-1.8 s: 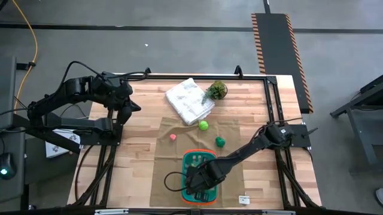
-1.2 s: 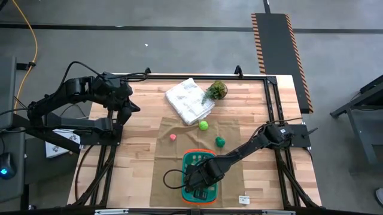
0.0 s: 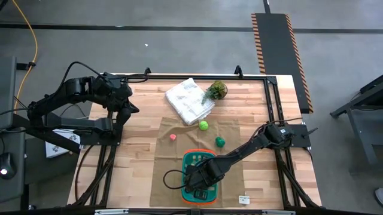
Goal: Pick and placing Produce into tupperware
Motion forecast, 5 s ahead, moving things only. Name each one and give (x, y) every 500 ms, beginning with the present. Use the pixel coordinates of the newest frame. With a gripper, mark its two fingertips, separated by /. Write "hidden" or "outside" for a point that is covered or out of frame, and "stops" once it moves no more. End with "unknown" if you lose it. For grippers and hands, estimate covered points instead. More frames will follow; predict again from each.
robot's left gripper: (138, 111)/(138, 111) (138, 111)/(138, 111) (138, 111)/(138, 111) (139, 116)/(139, 116) (154, 128)/(153, 128) (148, 111)/(148, 111) (143, 113)/(143, 114) (147, 118)/(145, 125) (152, 127)/(150, 134) (157, 126)/(158, 135) (164, 129)/(164, 138)
robot's right gripper: (200, 183)/(201, 177) (190, 159)/(193, 154) (199, 134)/(203, 129) (205, 101)/(210, 97) (207, 96)/(211, 92) (208, 92)/(212, 88) (209, 90)/(213, 86) (209, 92)/(212, 88) (208, 95)/(212, 91) stops

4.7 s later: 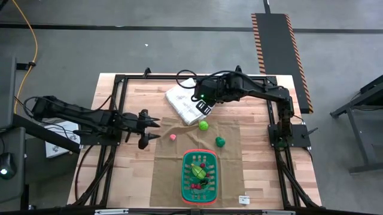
robot's left gripper: (160, 127)/(160, 136) (165, 131)/(166, 139) (168, 133)/(169, 141) (170, 133)/(170, 142) (172, 133)/(172, 142) (173, 134)/(173, 143) (174, 130)/(174, 139) (175, 132)/(175, 141) (175, 134)/(174, 141) stops

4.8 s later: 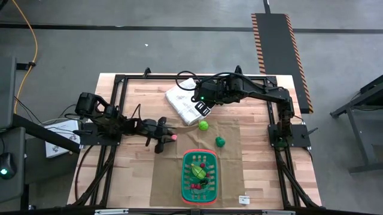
pink toy fruit: (174, 137) (175, 138) (174, 136) (173, 130) (186, 148) (194, 162) (196, 169) (194, 177) (192, 185) stops
robot's left gripper: (176, 137)/(175, 140) (177, 138)/(177, 142) (176, 136)/(175, 140) (175, 129)/(174, 134) (188, 144)/(187, 149) (196, 164)/(195, 169) (197, 168)/(196, 172) (196, 171)/(195, 176) (198, 172)/(197, 178) (197, 144)/(197, 147) (180, 124)/(180, 125)
robot's right gripper: (207, 98)/(211, 94) (209, 95)/(213, 91) (224, 82)/(229, 78) (228, 112)/(232, 109) (226, 123)/(229, 120) (233, 122)/(235, 119) (234, 122)/(236, 119) (235, 125)/(237, 122) (236, 127)/(238, 123) (234, 124)/(236, 121) (227, 117)/(228, 113)

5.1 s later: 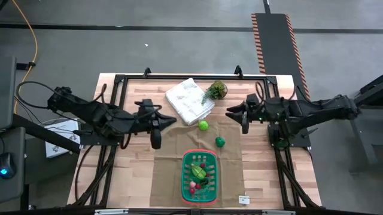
dark green toy pepper: (220, 142) (220, 142) (220, 142) (220, 142) (220, 142) (220, 142) (220, 142) (220, 142) (219, 141) (218, 137) (201, 129)
robot's left gripper: (177, 119)/(177, 120) (160, 103)/(160, 103) (145, 102)/(145, 102) (134, 99)/(134, 100) stops
robot's right gripper: (225, 114)/(226, 110) (227, 122)/(229, 118) (216, 138)/(225, 133) (217, 145)/(228, 139) (216, 144)/(226, 137) (215, 144)/(226, 137) (215, 146)/(226, 139) (216, 146)/(225, 140) (217, 145)/(224, 141) (216, 143)/(223, 139) (197, 125)/(203, 121)

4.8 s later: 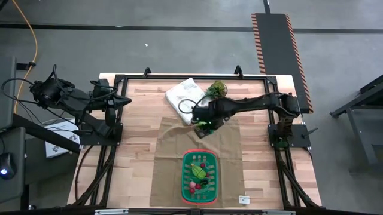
dark green toy pepper: (209, 130) (190, 127) (180, 136) (186, 156) hidden hidden hidden hidden hidden hidden (194, 181)
robot's left gripper: (132, 101)/(132, 101) (132, 101)/(132, 101) (132, 102)/(132, 102) (133, 104)/(133, 104) (133, 107)/(133, 107) (131, 109)/(131, 109) (130, 109)/(130, 109) (133, 112)/(133, 112) stops
robot's right gripper: (207, 133)/(213, 129) (183, 120)/(188, 115) (180, 141)/(183, 134) (188, 157)/(192, 150) (192, 175)/(197, 167) (195, 183)/(201, 176) (196, 180)/(202, 174) (197, 178)/(204, 173) (194, 181)/(203, 174) (190, 170)/(199, 163) (189, 139)/(198, 132)

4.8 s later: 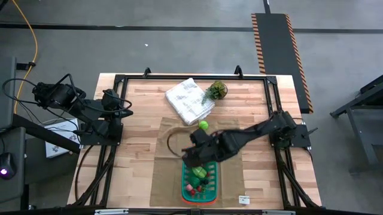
robot's left gripper: (133, 113)/(133, 113) (134, 108)/(134, 108) stops
robot's right gripper: (188, 152)/(197, 145) (200, 129)/(208, 122) (200, 118)/(207, 110) (207, 121)/(212, 113) (205, 125)/(212, 117) (201, 125)/(211, 116) (198, 126)/(210, 119) (198, 130)/(209, 123) stops

